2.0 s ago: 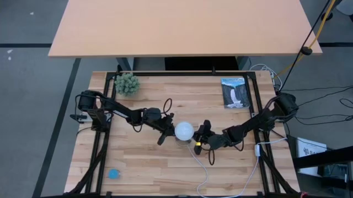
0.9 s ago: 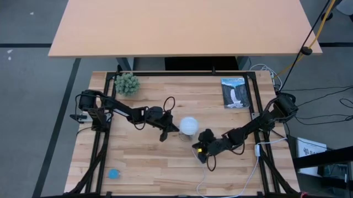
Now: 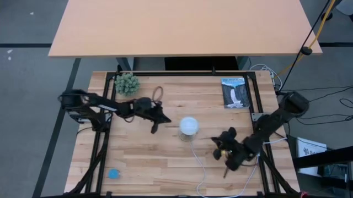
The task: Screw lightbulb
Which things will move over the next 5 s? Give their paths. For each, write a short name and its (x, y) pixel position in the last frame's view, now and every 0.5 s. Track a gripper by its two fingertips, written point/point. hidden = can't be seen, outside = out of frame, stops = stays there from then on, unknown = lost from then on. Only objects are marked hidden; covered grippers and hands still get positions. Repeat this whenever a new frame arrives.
robot's left gripper: (172, 123)/(172, 123) (161, 120)/(161, 120) (162, 118)/(162, 118) (166, 120)/(166, 120) (172, 126)/(172, 126) (173, 128)/(173, 128) (174, 123)/(174, 125) (182, 117)/(182, 117) (188, 124)/(188, 124) (187, 127)/(187, 127) (186, 130)/(186, 130)
robot's right gripper: (211, 138)/(211, 138) (214, 139)/(214, 139) (212, 141)/(212, 141) (210, 136)/(210, 136) (210, 134)/(210, 134) (207, 136)/(207, 136) (200, 139)/(200, 139) (191, 140)/(191, 140) (190, 135)/(190, 135) (190, 130)/(190, 130) (195, 126)/(195, 126)

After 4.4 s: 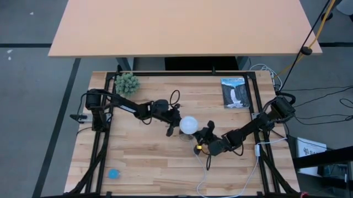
white light bulb: (189, 125) (188, 128) (188, 130) (189, 131) stops
robot's left gripper: (187, 127)/(187, 127) (186, 130)/(186, 130) (186, 127)/(186, 127) (186, 131)/(186, 131) (185, 131)/(185, 131) (182, 137)/(182, 137) (182, 144)/(182, 145) (186, 141)/(185, 151) (187, 140)/(186, 151) (184, 142)/(183, 152) (185, 140)/(185, 150)
robot's right gripper: (190, 130)/(190, 130) (194, 125)/(194, 125) (191, 138)/(191, 138) (190, 135)/(190, 135) (195, 128)/(195, 128) (203, 131)/(203, 131) stops

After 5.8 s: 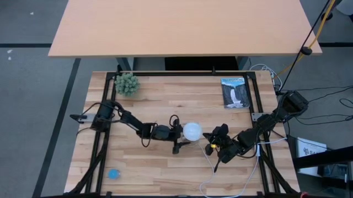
white light bulb: (192, 132) (194, 134) (192, 114) (189, 110) (187, 106) (188, 106) (188, 107) stops
round lamp socket base with white cord: (191, 139) (192, 141) (191, 123) (188, 118) (186, 114) (186, 115) (186, 115) stops
robot's left gripper: (191, 133)/(191, 143) (193, 138)/(192, 144) (190, 120)/(192, 125) (187, 115)/(190, 119) (183, 111)/(187, 115) (184, 112)/(188, 116) (184, 112)/(188, 116) (185, 113)/(188, 117) stops
robot's right gripper: (203, 134)/(203, 134) (203, 134)/(203, 134) (202, 137)/(202, 137) (195, 133)/(196, 133) (189, 131)/(192, 128) (186, 122)/(190, 119) (186, 119)/(190, 117) (185, 120)/(189, 117) (185, 120)/(189, 117) (186, 117)/(190, 113) (186, 115)/(190, 111)

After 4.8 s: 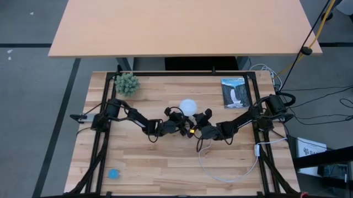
white light bulb: (188, 108) (189, 110) (190, 117) (190, 124) (190, 132) (191, 134) (191, 130) (200, 121) (207, 124) (210, 129) (210, 130)
round lamp socket base with white cord: (187, 117) (188, 119) (189, 126) (190, 134) (188, 144) (186, 148) (186, 148) (189, 134) (187, 129) stops
robot's left gripper: (185, 114)/(189, 118) (186, 115)/(190, 120) (189, 119)/(191, 124) (193, 132)/(193, 138) (190, 145)/(187, 150) (188, 146)/(184, 150) (186, 148)/(181, 152) (190, 130)/(189, 135) (187, 123)/(186, 129) stops
robot's right gripper: (186, 117)/(190, 113) (185, 115)/(189, 111) (186, 118)/(189, 115) (190, 128)/(192, 124) (189, 142)/(189, 137) (188, 143)/(188, 138) (188, 140)/(188, 135) (196, 128)/(197, 123) (207, 132)/(210, 128) (212, 140)/(215, 137) (212, 141)/(216, 137)

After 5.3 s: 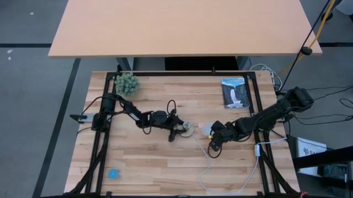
robot's left gripper: (187, 124)/(187, 131) (187, 124)/(187, 131) (187, 124)/(187, 131) (187, 124)/(187, 131) (186, 117)/(187, 127) (187, 121)/(188, 131) (168, 113)/(169, 124) (146, 109)/(146, 119) (139, 106)/(139, 117) (136, 99)/(140, 107) (131, 92)/(137, 99)
robot's right gripper: (213, 141)/(216, 138) (213, 140)/(217, 137) (212, 140)/(217, 136) (212, 141)/(217, 137) (210, 135)/(214, 130) (210, 135)/(213, 130) (209, 136)/(212, 129) (207, 136)/(209, 130) (207, 137)/(209, 130) (206, 132)/(210, 125) (206, 132)/(209, 125)

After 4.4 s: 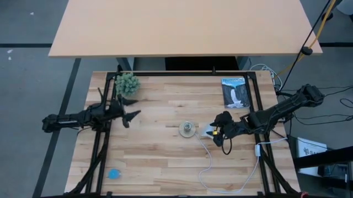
robot's left gripper: (139, 103)/(141, 112) (131, 92)/(137, 99) stops
robot's right gripper: (206, 133)/(210, 125) (206, 132)/(209, 124) (212, 131)/(214, 123) (215, 134)/(215, 126) (220, 127)/(219, 119) (225, 122)/(224, 113) stops

